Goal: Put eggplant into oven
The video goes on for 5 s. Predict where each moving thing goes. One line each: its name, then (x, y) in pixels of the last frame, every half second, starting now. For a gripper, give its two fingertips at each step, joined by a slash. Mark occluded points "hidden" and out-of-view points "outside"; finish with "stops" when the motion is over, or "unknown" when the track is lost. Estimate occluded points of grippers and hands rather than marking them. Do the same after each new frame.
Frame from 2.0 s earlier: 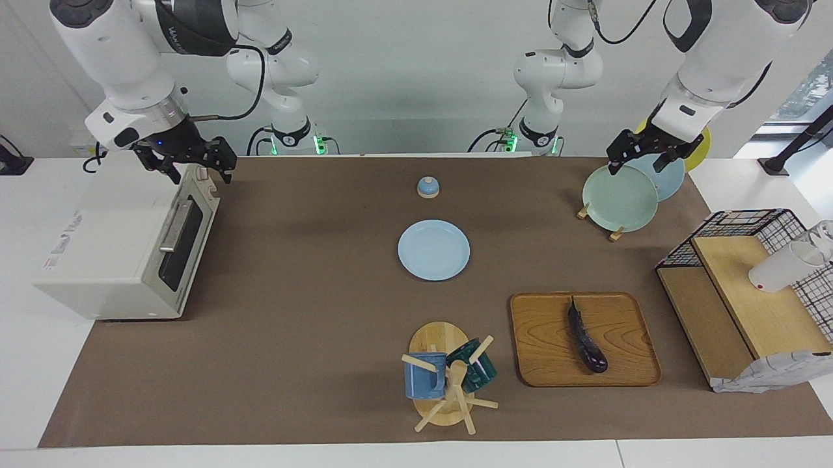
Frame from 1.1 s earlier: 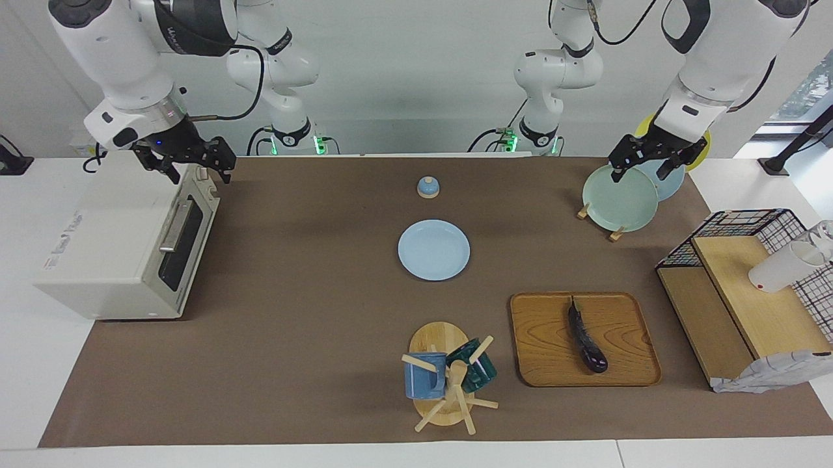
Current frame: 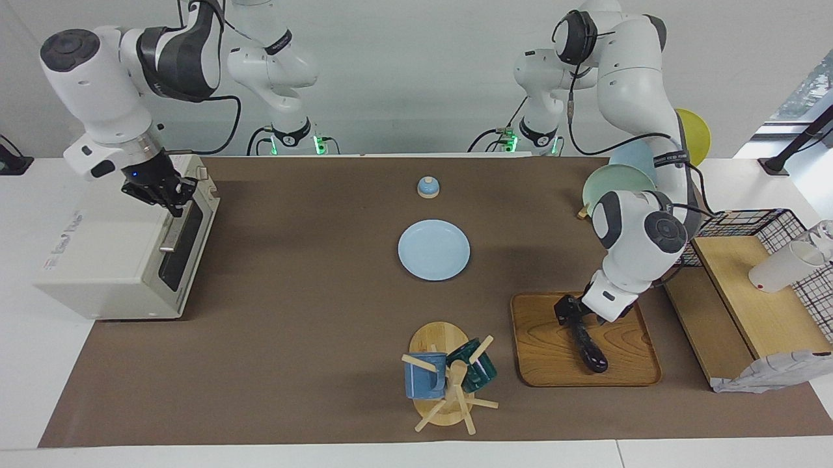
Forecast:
dark purple eggplant: (587, 339) (587, 339) (589, 334) (591, 329) (588, 321) (524, 270) (457, 248) (437, 247) stops
oven door with glass window: (187, 242) (188, 242) (196, 247) (203, 253) (212, 258) (225, 261) stops
robot's left gripper: (566, 321)/(602, 320) (561, 324)/(597, 326) (564, 325)/(591, 327) (574, 326)/(584, 326) (578, 298)/(589, 299) (513, 253)/(524, 253) (445, 237)/(455, 238) (430, 237)/(439, 239) (426, 240)/(446, 242) (472, 244)/(508, 246) (570, 237)/(610, 237)
robot's right gripper: (178, 214)/(178, 214) (178, 217)/(178, 217) (181, 221)/(181, 222) (208, 229)/(208, 229) (247, 254)/(248, 254) (261, 268)/(262, 268) (269, 273)/(269, 272) (264, 267)/(286, 266) (281, 259)/(319, 254) (313, 254)/(351, 247) (417, 238)/(455, 236)

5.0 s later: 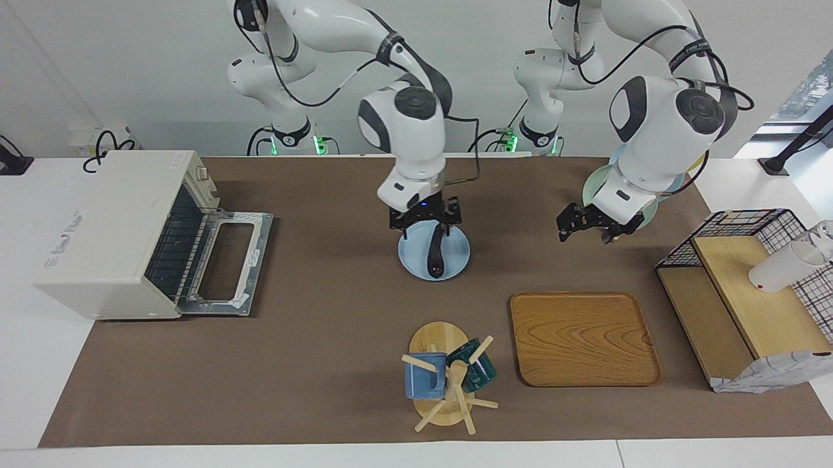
dark purple eggplant: (436, 251) (434, 250) (430, 250) (418, 251) (352, 249) (252, 243) (200, 246) stops
light blue plate: (433, 250) (433, 250) (430, 250) (418, 252) (351, 249) (254, 240) (205, 242) (193, 246) stops
robot's left gripper: (565, 239)/(605, 240) (594, 194)/(636, 193) (617, 174)/(660, 172) (613, 179)/(656, 178) (614, 174)/(657, 173) (614, 176)/(657, 175) (617, 176)/(660, 175) (617, 177)/(661, 175) (622, 177)/(666, 174) stops
robot's right gripper: (407, 238)/(445, 235) (459, 256)/(489, 255) (457, 259)/(478, 257) (456, 250)/(457, 250) (411, 244)/(412, 244) (289, 232)/(290, 232) (235, 229)/(236, 229) (229, 239)/(233, 239) (236, 240)/(262, 234) (277, 259)/(277, 259) (276, 262)/(277, 261)

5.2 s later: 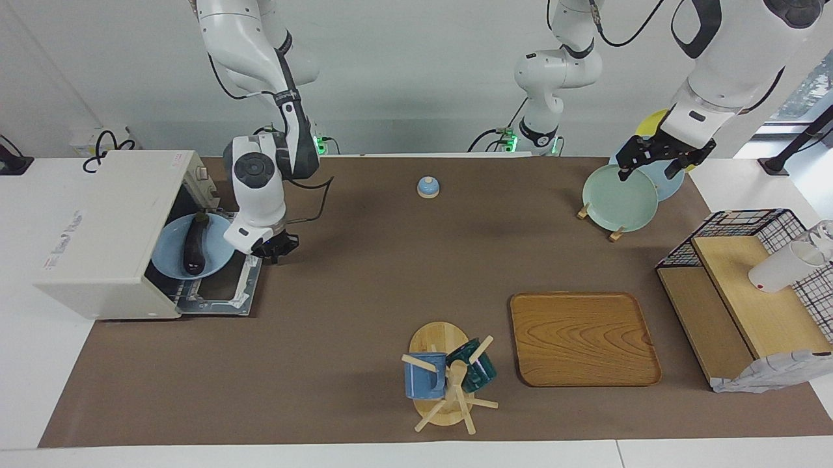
light blue plate: (193, 246) (193, 246) (191, 244) (179, 244) (171, 250) stops
oven door with glass window: (226, 263) (226, 263) (225, 261) (209, 254) (188, 243) stops
robot's right gripper: (274, 261)/(274, 261) (266, 262)/(266, 262) (265, 260)/(265, 260) (234, 240)/(235, 239) (187, 220)/(190, 219) (176, 196)/(215, 188) (193, 191)/(239, 184) (183, 190)/(231, 184) stops

